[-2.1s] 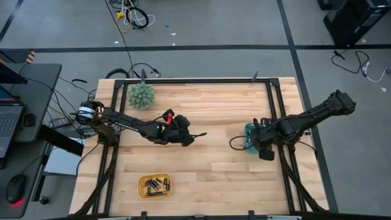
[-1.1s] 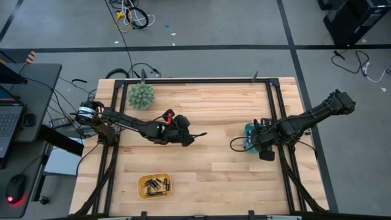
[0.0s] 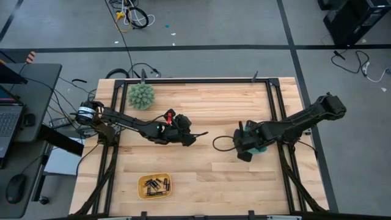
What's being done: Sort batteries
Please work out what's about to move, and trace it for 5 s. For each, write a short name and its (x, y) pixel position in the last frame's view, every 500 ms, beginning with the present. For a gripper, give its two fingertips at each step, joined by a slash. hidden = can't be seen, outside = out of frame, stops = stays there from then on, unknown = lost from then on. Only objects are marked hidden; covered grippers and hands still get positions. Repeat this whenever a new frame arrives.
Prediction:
robot's right gripper: (240, 142)/(240, 141) (249, 138)/(249, 138) (247, 147)/(246, 144) (248, 150)/(247, 141) (248, 151)/(247, 141) (247, 150)/(246, 141) (246, 149)/(245, 143) (244, 147)/(243, 141) (255, 139)/(254, 132) (265, 141)/(265, 134) (264, 143)/(264, 133)

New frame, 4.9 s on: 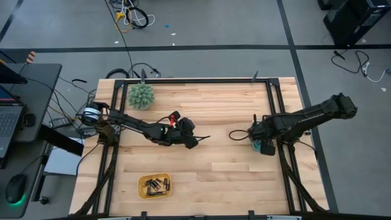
robot's left gripper: (192, 122)/(194, 126) (188, 126)/(190, 130) (151, 124)/(153, 130) (141, 112)/(145, 117) (137, 101)/(141, 104) (136, 96)/(141, 99) (135, 93)/(140, 96) stops
robot's right gripper: (264, 143)/(264, 134) (246, 138)/(247, 129) (243, 136)/(244, 126) (248, 109)/(253, 102) (246, 82)/(250, 80) (260, 96)/(261, 96) (262, 102)/(262, 102) (270, 116)/(270, 116) (269, 118)/(270, 118) (262, 113)/(262, 113) (259, 105)/(259, 105)

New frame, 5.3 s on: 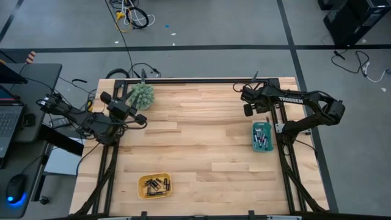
teal battery tray: (263, 137) (263, 137) (263, 140) (263, 140) (263, 140) (263, 140) (263, 144) (264, 150) stops
black and copper battery: (268, 120) (269, 120) hidden hidden (271, 121) (271, 121) hidden hidden hidden hidden (258, 125)
robot's right gripper: (261, 110)/(262, 110) (263, 116)/(269, 115) (261, 125)/(268, 124) (261, 125)/(264, 124) (251, 113)/(251, 113) (268, 119)/(268, 119) (259, 129)/(259, 129) (263, 120)/(263, 120) (270, 117)/(270, 117) (254, 111)/(254, 111) (251, 111)/(252, 110)

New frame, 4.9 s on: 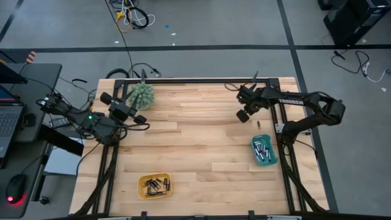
teal battery tray: (264, 150) (264, 150) (264, 150) (264, 150) (264, 150) (264, 150) (266, 155) (267, 156) stops
robot's right gripper: (247, 110)/(248, 110) (263, 122)/(268, 120) (264, 126)/(271, 124) (258, 123)/(264, 121) (255, 122)/(260, 120) (254, 128)/(256, 124) (258, 139)/(261, 134) (256, 139)/(258, 134) (255, 137)/(258, 130) (254, 140)/(257, 133) (253, 137)/(254, 136)

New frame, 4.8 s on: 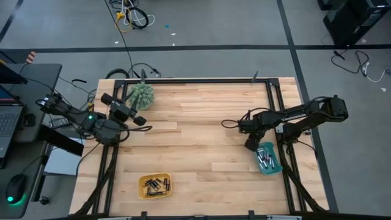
black and copper battery: hidden hidden (194, 136) (166, 171) (160, 179) stops
robot's left gripper: (135, 92)/(139, 95) (134, 92)/(139, 95) (139, 94)/(143, 97) (142, 95)/(146, 98) (142, 95)/(146, 98) (154, 113)/(156, 118) (155, 150)/(154, 154) (148, 164)/(148, 172) (148, 169)/(147, 177) (149, 171)/(148, 177) (147, 174)/(147, 177)
robot's right gripper: (253, 139)/(255, 135) (242, 129)/(242, 129) (196, 133)/(195, 133) (168, 169)/(168, 169) (160, 185)/(159, 183) (165, 179)/(162, 175) (199, 152)/(198, 148) (212, 134)/(213, 130) stops

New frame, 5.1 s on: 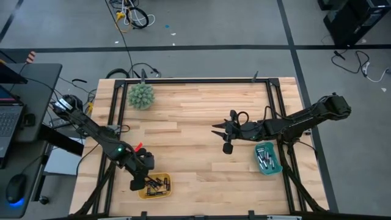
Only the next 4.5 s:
yellow battery tray: (155, 186) (153, 184) (151, 178) (151, 173) (152, 170) (151, 166) stops
black and copper battery: (159, 181) (158, 180) (156, 175) (155, 170) (156, 165) stops
robot's left gripper: (147, 174)/(147, 177) (145, 173)/(145, 175) (141, 166)/(141, 166) (142, 165)/(142, 165) (142, 158)/(142, 159) (144, 153)/(144, 158) (183, 169)/(181, 175) (169, 128)/(169, 134) (153, 122)/(154, 128) (153, 125)/(154, 130)
robot's right gripper: (211, 131)/(212, 127) (211, 131)/(212, 127) (211, 131)/(212, 127) (211, 131)/(212, 127) (214, 129)/(215, 125) (222, 126)/(223, 124) (216, 134)/(216, 133) (235, 127)/(235, 127) (251, 124)/(251, 124) (249, 119)/(249, 119)

